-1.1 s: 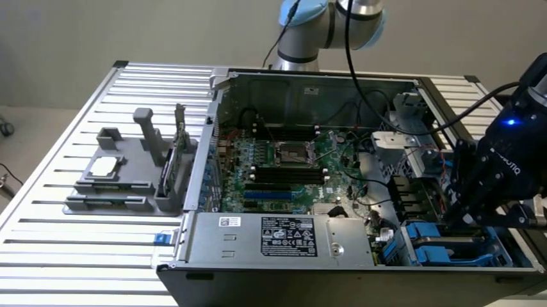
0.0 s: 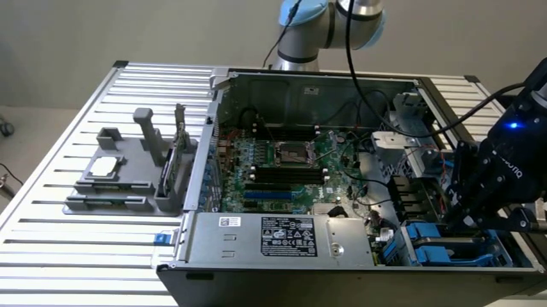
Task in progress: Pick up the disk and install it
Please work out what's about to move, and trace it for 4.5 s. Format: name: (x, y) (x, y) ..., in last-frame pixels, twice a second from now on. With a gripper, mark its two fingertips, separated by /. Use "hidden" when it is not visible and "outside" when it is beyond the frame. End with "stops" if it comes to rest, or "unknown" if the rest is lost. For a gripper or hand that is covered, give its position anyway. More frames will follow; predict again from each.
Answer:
gripper: (450, 230)/(447, 226) (449, 230)/(447, 226) (450, 231)/(447, 225) (453, 231)/(447, 221) (456, 228)/(451, 218) (454, 226)/(449, 216) (449, 225)/(443, 215) (443, 224)/(438, 214) (438, 221)/(435, 215) (434, 217)/(433, 214)

